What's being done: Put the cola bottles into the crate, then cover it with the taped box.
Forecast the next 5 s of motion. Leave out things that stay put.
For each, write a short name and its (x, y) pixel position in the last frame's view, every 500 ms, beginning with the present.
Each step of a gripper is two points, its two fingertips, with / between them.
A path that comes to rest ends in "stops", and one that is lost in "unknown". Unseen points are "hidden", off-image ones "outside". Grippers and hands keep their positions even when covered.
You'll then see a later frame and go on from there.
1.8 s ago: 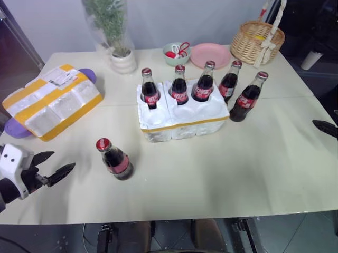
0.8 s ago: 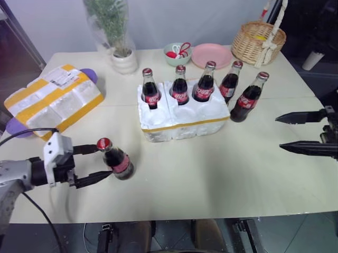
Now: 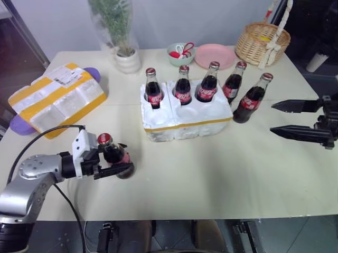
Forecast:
glass cola bottle: (115, 159) (107, 106) (134, 93) (152, 103) (155, 110) stops
glass cola bottle: (250, 99) (250, 99) (250, 99) (250, 99) (250, 99) (250, 99) (250, 99) (257, 81) (252, 60) (206, 81) (187, 100)
left gripper: (127, 146)/(133, 164) (124, 101)/(127, 118) (146, 88)/(151, 103) (158, 95)/(164, 115) (141, 91)/(142, 116) (133, 96)/(134, 120) (142, 112)/(144, 138) (142, 107)/(144, 132) (141, 100)/(144, 126) (140, 97)/(145, 123) (141, 96)/(146, 123)
right gripper: (271, 106)/(269, 129) (267, 108)/(262, 129) (269, 112)/(262, 132) (274, 111)/(261, 128) (279, 109)/(261, 122) (271, 104)/(253, 113) (255, 96)/(240, 102) (254, 79)/(240, 85) (244, 60)/(232, 66) (200, 83)/(189, 90) (183, 93)/(174, 106)

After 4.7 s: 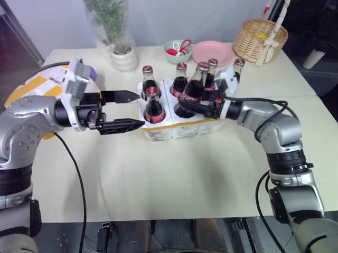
glass cola bottle: (192, 93) (184, 105) stops
glass cola bottle: (229, 85) (229, 85) (229, 85) (229, 85) (229, 84) (229, 84) (234, 80) (225, 80) (216, 82) (220, 89) (213, 102)
left gripper: (140, 97)/(145, 123) (141, 96)/(146, 123) (142, 96)/(147, 123) (143, 96)/(147, 123) (143, 95)/(148, 123) (143, 95)/(148, 122) (143, 95)/(148, 122) (143, 94)/(148, 121) (143, 93)/(147, 120) (142, 93)/(147, 120) (130, 98)/(138, 122)
right gripper: (189, 95)/(178, 102) (180, 91)/(171, 108) (237, 86)/(220, 96) (253, 83)/(235, 90) (243, 84)/(227, 90) (232, 84)/(220, 90) (232, 80)/(220, 87) (222, 79)/(210, 89) (212, 80)/(200, 93) (218, 89)/(206, 99) (223, 92)/(210, 106)

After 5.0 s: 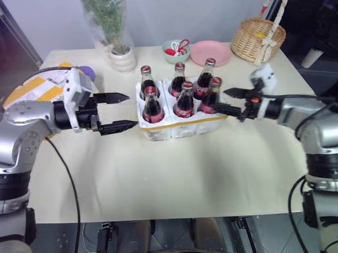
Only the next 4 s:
white foam box with yellow tape: (54, 101) (54, 101) (54, 101) (55, 97) (60, 77) (74, 44) (178, 44) (185, 52) (191, 72)
left gripper: (130, 98)/(138, 122) (86, 108)/(95, 125) (41, 118)/(52, 128) (16, 119)/(28, 125) (19, 103)/(31, 108) (29, 73)/(40, 79) (115, 52)/(121, 63) (128, 55)/(132, 65) (135, 59)/(136, 71)
right gripper: (223, 92)/(210, 106) (242, 84)/(235, 105) (262, 76)/(261, 104) (276, 70)/(278, 104) (277, 77)/(275, 108) (278, 84)/(272, 112) (276, 87)/(269, 112) (277, 89)/(268, 111) (273, 84)/(262, 106)

